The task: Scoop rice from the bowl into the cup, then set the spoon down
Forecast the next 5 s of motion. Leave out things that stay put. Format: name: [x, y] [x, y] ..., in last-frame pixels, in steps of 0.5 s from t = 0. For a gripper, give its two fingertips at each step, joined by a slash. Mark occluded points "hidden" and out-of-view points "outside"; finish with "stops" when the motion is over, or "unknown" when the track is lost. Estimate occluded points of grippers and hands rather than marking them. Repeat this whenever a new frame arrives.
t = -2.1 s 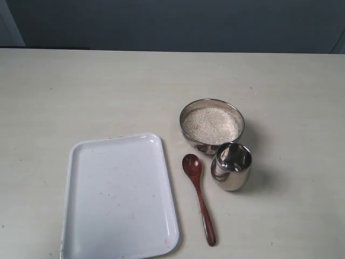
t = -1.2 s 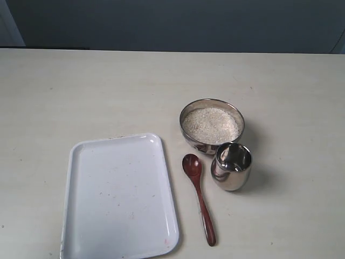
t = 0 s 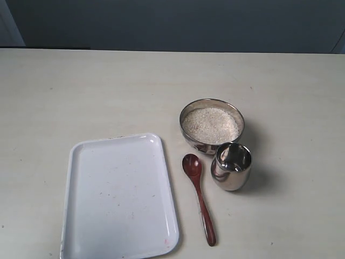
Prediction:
robot's right gripper: outside outside outside outside outside outside outside outside outside outside [322, 204]/[322, 204]

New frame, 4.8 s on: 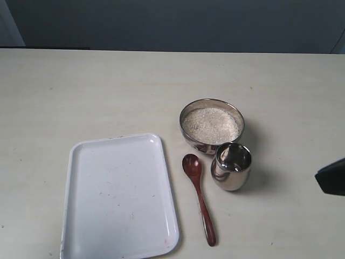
dark red wooden spoon: [200, 197] [200, 197] [200, 197] [200, 197] [200, 197] [200, 198] [201, 201] [217, 123] [238, 87] [253, 100] [249, 106]
white plastic tray: [120, 198] [120, 198] [120, 198] [120, 198] [120, 198] [118, 198] [107, 200] stops
robot's right gripper: [322, 185]/[322, 185] [227, 221]/[227, 221] [209, 225]/[210, 224] [197, 228]/[220, 209] [192, 229]/[214, 213] [195, 230]/[208, 221] [209, 230]/[217, 223] [197, 177]/[206, 169] [264, 106]/[265, 94] [293, 97]/[292, 86] [286, 102]/[284, 92]

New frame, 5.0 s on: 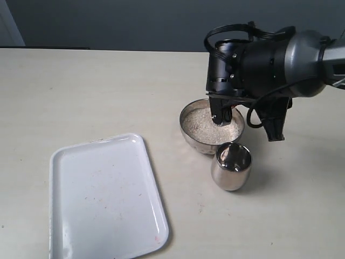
dark red wooden spoon: [249, 106] [249, 112] [246, 118] [238, 124] [231, 128] [229, 129] [234, 131] [238, 132] [239, 128] [236, 122] [235, 125]
robot's right gripper: [286, 102]/[284, 92] [282, 112]/[280, 102] [281, 118]/[279, 109] [266, 128]/[265, 119] [257, 138]/[257, 129] [254, 139]/[254, 130] [261, 148]/[262, 139] [261, 146]/[264, 138] [264, 150]/[267, 142] [262, 129]/[264, 121] [264, 134]/[265, 125]

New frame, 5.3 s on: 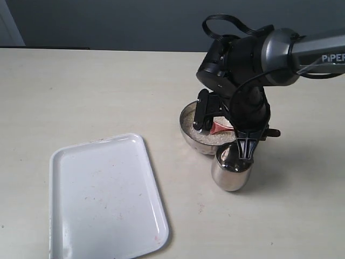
dark red wooden spoon: [235, 129] [230, 135] [234, 137] [233, 139] [233, 135] [240, 136] [247, 136] [254, 136] [271, 156] [279, 161] [282, 158]
robot's right gripper: [262, 140]/[263, 131] [254, 149]/[254, 140] [259, 148]/[260, 139] [260, 153]/[261, 144] [261, 149]/[262, 140] [266, 151]/[268, 143] [270, 144]/[273, 137] [283, 162]/[286, 154] [301, 181]/[305, 172] [316, 194]/[320, 184] [315, 188]/[319, 179]

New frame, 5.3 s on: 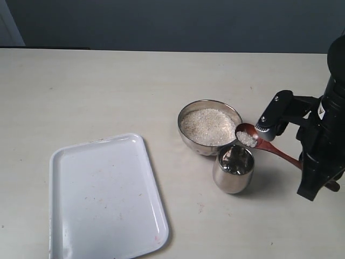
dark red wooden spoon: [284, 156] [280, 156] [281, 159] [284, 158] [281, 163] [279, 167] [279, 166] [279, 162] [280, 159] [281, 158] [282, 156]
robot's right gripper: [314, 187]/[318, 177] [310, 186]/[314, 176] [312, 190]/[316, 180] [316, 187]/[319, 177] [311, 185]/[315, 174] [312, 198]/[315, 187] [306, 188]/[310, 177] [305, 186]/[308, 175] [313, 185]/[317, 174] [314, 186]/[318, 175] [316, 180]/[319, 168]

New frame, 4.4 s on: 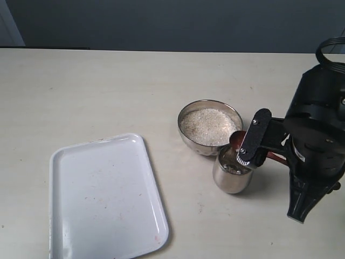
dark red wooden spoon: [280, 159] [282, 155] [282, 160] [231, 164] [181, 168] [117, 176] [102, 176] [114, 185] stops
robot's right gripper: [314, 186]/[318, 175] [317, 181]/[320, 169] [317, 187]/[320, 175] [288, 177]/[294, 165] [211, 198]/[216, 187] [121, 204]/[129, 195] [113, 208]/[121, 199] [109, 212]/[127, 194] [203, 97]/[204, 97] [276, 37]/[276, 36] outside

